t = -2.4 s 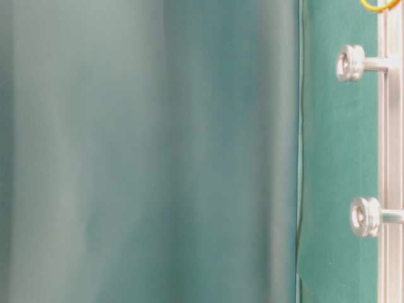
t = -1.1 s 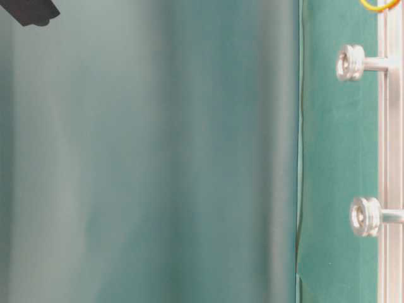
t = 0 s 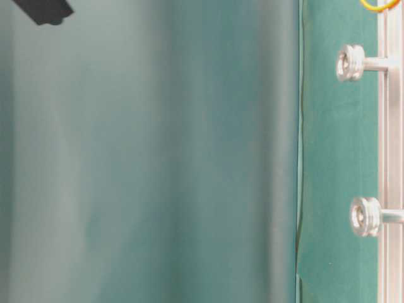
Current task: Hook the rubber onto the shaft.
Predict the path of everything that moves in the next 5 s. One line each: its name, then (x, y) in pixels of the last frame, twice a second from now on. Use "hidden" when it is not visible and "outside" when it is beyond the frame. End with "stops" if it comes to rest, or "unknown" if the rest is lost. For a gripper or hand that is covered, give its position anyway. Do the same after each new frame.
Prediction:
orange rubber ring: (381, 4) (381, 4) (381, 4) (381, 4) (381, 4) (381, 4) (381, 4) (378, 4) (349, 6) (277, 9) (281, 9)

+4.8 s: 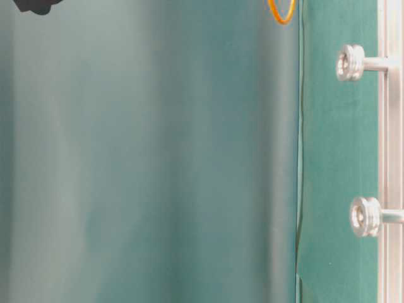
orange rubber ring: (282, 9) (280, 9) (276, 22) (272, 36) (268, 49) (292, 52) (307, 54) (309, 54) (313, 55) (329, 51) (336, 44)
robot's right gripper: outside outside outside outside (227, 8) (253, 18) (276, 14) (275, 15) (278, 11) outside outside

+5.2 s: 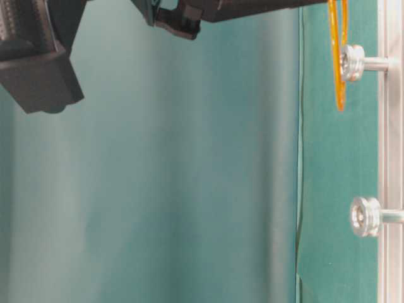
orange rubber ring: (338, 40) (347, 32) (346, 31) (345, 32) (344, 35) (342, 40) (341, 44) (338, 81) (342, 106) (338, 125) (337, 141)
robot's right gripper: outside outside outside outside outside outside (309, 47) (296, 137) (303, 182) (301, 212) (304, 253)

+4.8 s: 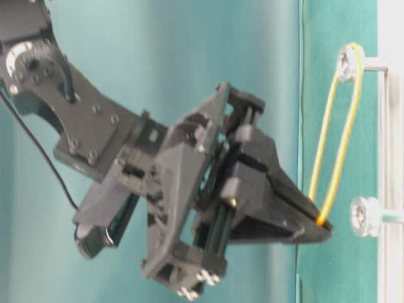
orange rubber ring: (335, 138) (340, 145) (349, 147) (354, 148) (359, 148) (361, 145) (363, 143) (363, 140) stops
robot's right gripper: (298, 236) (312, 259) (329, 263) (335, 264) (354, 263) (358, 261) (365, 232) (362, 202) (352, 180) (355, 177) (354, 177)

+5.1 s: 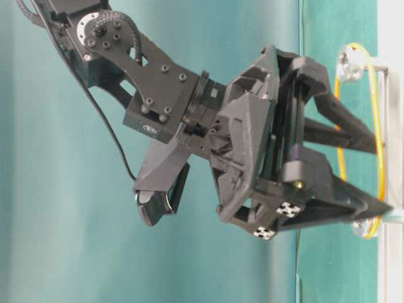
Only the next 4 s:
robot's right gripper: (354, 177) (353, 177) (283, 175) (207, 145) (207, 143) (209, 141) (196, 121) (186, 59) (176, 19)

